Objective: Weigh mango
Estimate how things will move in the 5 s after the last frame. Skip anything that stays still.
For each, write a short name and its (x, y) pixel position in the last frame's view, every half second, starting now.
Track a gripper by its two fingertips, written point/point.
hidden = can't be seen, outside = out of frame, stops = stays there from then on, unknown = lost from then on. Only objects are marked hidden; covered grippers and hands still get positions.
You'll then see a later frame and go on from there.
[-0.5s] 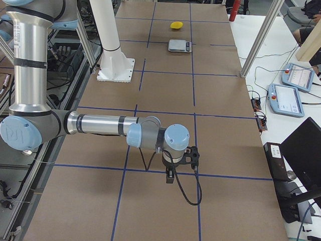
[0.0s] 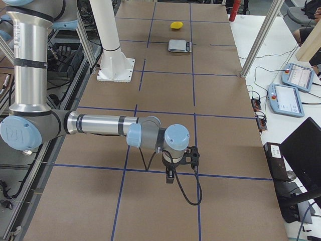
yellow mango: (177, 25) (177, 25) (177, 25) (177, 25) (177, 25) (176, 25) (176, 25) (178, 25) (181, 26) (182, 29) (179, 39)
right gripper: outside outside (182, 14)/(182, 10) (180, 19)/(180, 16) (178, 25)/(178, 21) (177, 28)/(177, 25) (176, 28)/(177, 25) (178, 29)/(179, 25) (181, 29)/(182, 26) (183, 32)/(183, 29) (180, 42)/(180, 38)

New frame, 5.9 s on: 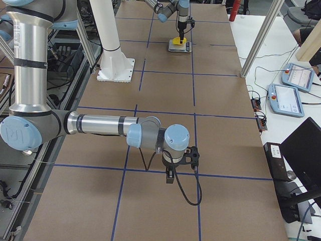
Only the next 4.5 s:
right gripper: (181, 44)/(182, 40) (186, 24)/(186, 21) (190, 7)/(190, 4) outside outside outside outside outside outside outside

